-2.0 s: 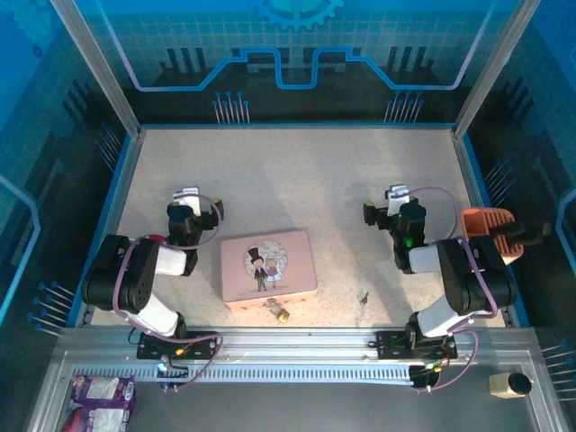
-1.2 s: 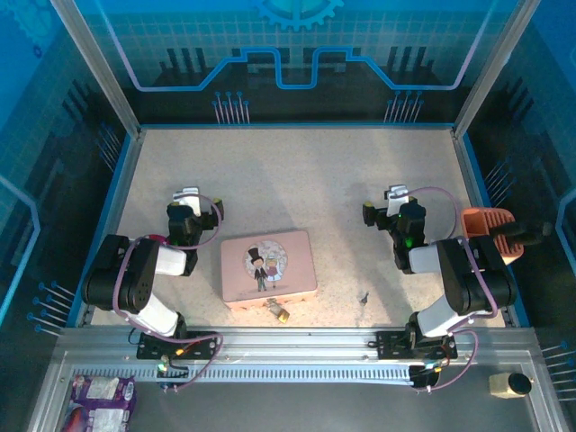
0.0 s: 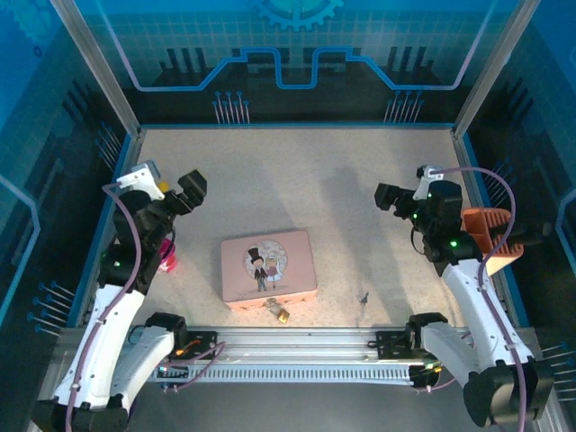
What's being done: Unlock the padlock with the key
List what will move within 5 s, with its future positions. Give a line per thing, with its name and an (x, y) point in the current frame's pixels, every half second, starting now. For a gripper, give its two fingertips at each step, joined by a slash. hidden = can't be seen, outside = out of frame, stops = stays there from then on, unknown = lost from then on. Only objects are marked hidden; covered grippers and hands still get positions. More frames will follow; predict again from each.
small metal key: (364, 299) (364, 299) hidden hidden hidden hidden hidden hidden (315, 230) stops
robot's left gripper: (168, 183)/(197, 172) (244, 222)/(273, 225) (254, 236)/(284, 240) (258, 236)/(287, 239) (258, 236)/(288, 239) (259, 236)/(288, 238) (260, 235)/(289, 238) (260, 235)/(290, 238) (279, 215)/(301, 219) (300, 225)/(314, 229) (303, 226)/(312, 228)
robot's right gripper: (383, 186)/(413, 192) (349, 237)/(380, 238) (361, 285)/(382, 289) (366, 296)/(376, 301) (362, 296)/(369, 301) (363, 298)/(369, 302) (366, 300)/(369, 302) (360, 284)/(361, 284) (326, 239)/(326, 239) (312, 235)/(312, 235) (305, 234)/(306, 233)

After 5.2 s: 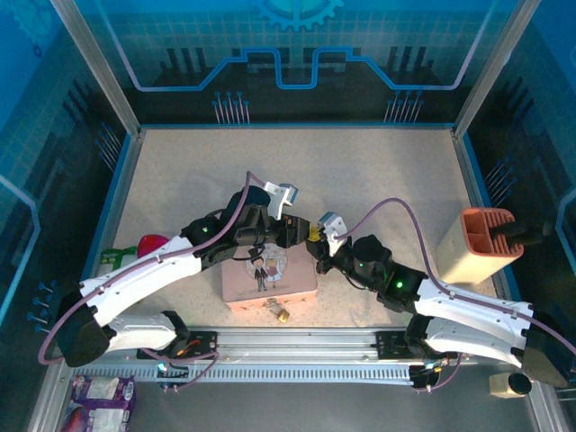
small metal key: (311, 228) (309, 228) (303, 217) (299, 199) (309, 198) (311, 200) (313, 204) (313, 206) (312, 207) stops
robot's left gripper: (304, 226)/(312, 228) (308, 227)/(310, 227) (306, 219)/(306, 219) (297, 184)/(297, 184) (308, 187)/(308, 187) (309, 190)/(309, 191) (313, 196)/(313, 196) (315, 202)/(315, 202) stops
robot's right gripper: (305, 233)/(306, 233) (307, 233)/(308, 232) (304, 236)/(318, 226) (328, 208)/(343, 204) (323, 205)/(329, 203) (321, 207)/(324, 204) (316, 210)/(319, 207) (316, 212)/(319, 210) (313, 212)/(315, 210) stops

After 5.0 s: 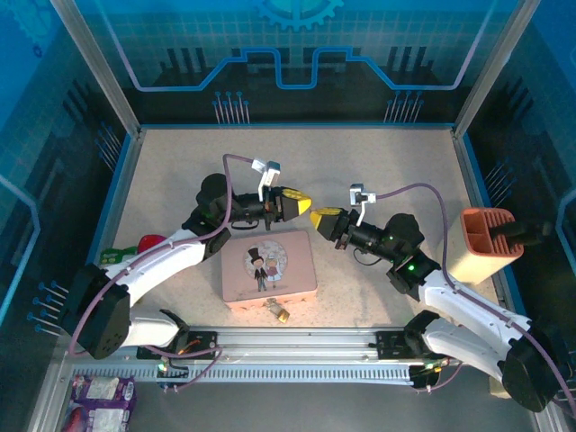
pink tin box: (269, 270) (269, 270) (269, 270) (269, 270) (269, 270) (270, 267) (274, 258) (279, 245) (284, 231) (288, 220) (288, 220)
brass padlock: (281, 313) (281, 313) (281, 313) (281, 313) (281, 313) (281, 312) (283, 306) (287, 291) (292, 275) (295, 262) hidden
small metal key: (311, 211) (310, 210) (344, 217) (343, 226) (341, 229) (340, 230) (340, 231) (340, 232) (340, 234) stops
robot's left gripper: (311, 201)/(311, 201) (310, 201)/(310, 201) (274, 205)/(286, 212) (244, 263)/(262, 271) (227, 300)/(250, 306) (218, 306)/(244, 311) (230, 290)/(253, 292) (246, 264)/(268, 266) (249, 252)/(271, 253) (278, 268)/(298, 272) (284, 267)/(303, 269)
robot's right gripper: (312, 215)/(313, 213) (313, 214)/(313, 214) (346, 219)/(346, 219) (348, 236)/(349, 236) (344, 234)/(345, 234) (344, 234)/(345, 234) (343, 234)/(343, 233) (341, 236)/(342, 236) (342, 239)/(343, 239) stops

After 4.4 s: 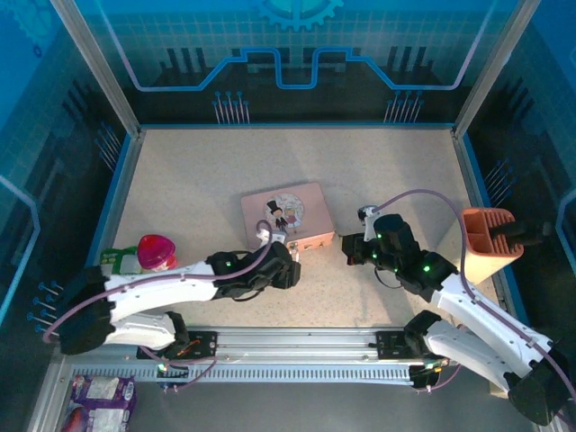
small metal key: (339, 235) (340, 236) (340, 238) (340, 239) (340, 239) (340, 239) (339, 240) (336, 241) (331, 243) (327, 245) (320, 257)
robot's left gripper: (274, 265)/(294, 269) (282, 268)/(302, 270) (283, 264)/(301, 264) (289, 263)/(306, 264) (288, 266)/(303, 266) (292, 264)/(303, 264) (295, 263)/(303, 263) (297, 264)/(302, 264) (299, 263)/(302, 263) (300, 262)/(302, 262) (303, 259)/(304, 258)
robot's right gripper: (343, 239)/(343, 239) (345, 240)/(346, 240) (345, 243)/(345, 243) (345, 244)/(345, 244) (345, 245)/(345, 245) (345, 245)/(345, 245) (343, 246)/(344, 246) (341, 247)/(341, 247) (335, 249)/(336, 249) (332, 249)/(333, 249) (323, 263)/(323, 264)

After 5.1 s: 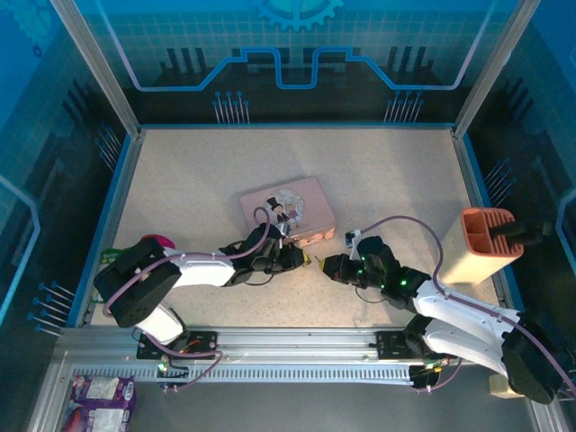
small metal key: (319, 260) (315, 264) (311, 267) (314, 265) (310, 266) stops
robot's right gripper: (322, 265)/(322, 265) (318, 273)/(319, 274) (315, 275)/(315, 275) (318, 267)/(318, 267) (313, 270)/(313, 271) (311, 270)/(311, 270) stops

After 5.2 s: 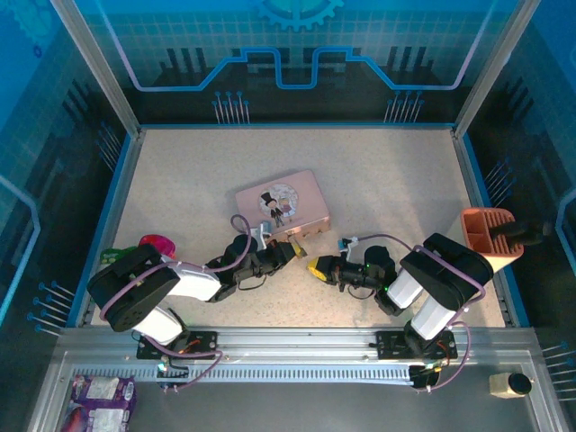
robot's right gripper: (310, 265)/(310, 265) (309, 262)/(310, 263) (309, 261)/(309, 261) (308, 260)/(308, 260) (307, 258)/(307, 258) (306, 253)/(306, 254) (306, 253)/(306, 253) (314, 241)/(316, 251) (313, 247)/(324, 246) (308, 281)/(318, 269) (298, 274)/(307, 261)

